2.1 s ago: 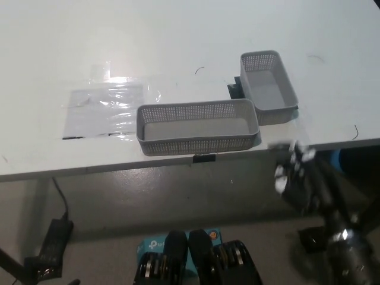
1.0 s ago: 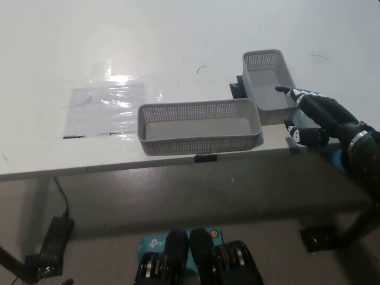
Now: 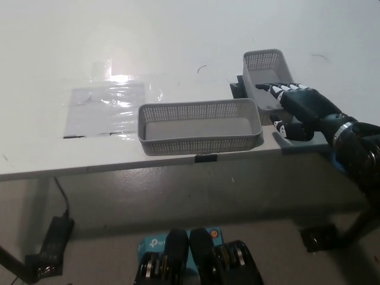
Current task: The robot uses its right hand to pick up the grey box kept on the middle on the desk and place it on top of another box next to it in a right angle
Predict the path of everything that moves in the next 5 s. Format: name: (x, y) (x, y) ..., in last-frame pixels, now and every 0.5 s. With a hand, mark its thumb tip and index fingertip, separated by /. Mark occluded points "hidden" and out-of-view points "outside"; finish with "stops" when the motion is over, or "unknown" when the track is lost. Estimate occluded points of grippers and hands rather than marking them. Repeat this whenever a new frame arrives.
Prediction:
small grey perforated basket: (271, 87) (271, 87) (271, 87) (271, 87) (271, 87) (271, 87) (272, 86) (279, 82) (294, 78) (300, 78) (313, 76)
right robot hand: (272, 116)/(256, 86) (275, 123)/(259, 94) (262, 132)/(239, 101) (262, 129)/(240, 96) (268, 116)/(249, 84) (278, 101)/(259, 71) (283, 112)/(265, 84) (283, 119)/(269, 95) (283, 118)/(274, 98) (280, 118)/(275, 98) (279, 99)/(285, 78)

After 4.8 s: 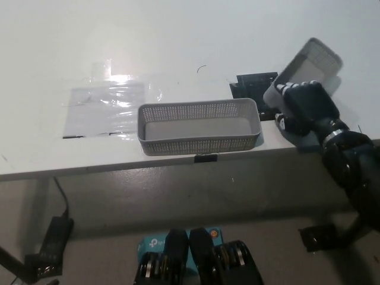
small grey perforated basket: (303, 78) (328, 71) (303, 54) (223, 94) (187, 121) (185, 123) (195, 116) (202, 111) (203, 110) (190, 105) (182, 101)
right robot hand: (277, 113)/(276, 88) (283, 78)/(297, 63) (259, 67)/(271, 49) (188, 116)/(197, 99) (163, 162)/(165, 143) (164, 166)/(167, 149) (176, 161)/(180, 146) (182, 157)/(185, 142) (181, 152)/(181, 133) (186, 161)/(163, 126) (191, 172)/(153, 128)
left robot hand: (58, 281)/(36, 284) (54, 280)/(33, 284) (52, 278)/(32, 283) (59, 270)/(39, 276) (68, 266)/(47, 271) (68, 268)/(47, 273) (66, 272)/(45, 277) (65, 275)/(44, 280) (65, 277)/(44, 283) (65, 279)/(44, 284) (65, 280)/(43, 284)

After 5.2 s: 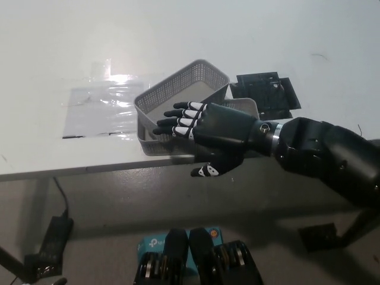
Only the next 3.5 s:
right robot hand: (192, 173)/(154, 131) (216, 142)/(182, 84) (268, 116)/(250, 50) (311, 127)/(317, 78) (317, 181)/(333, 148) (324, 205)/(334, 185) (307, 205)/(327, 185) (291, 211)/(313, 191)

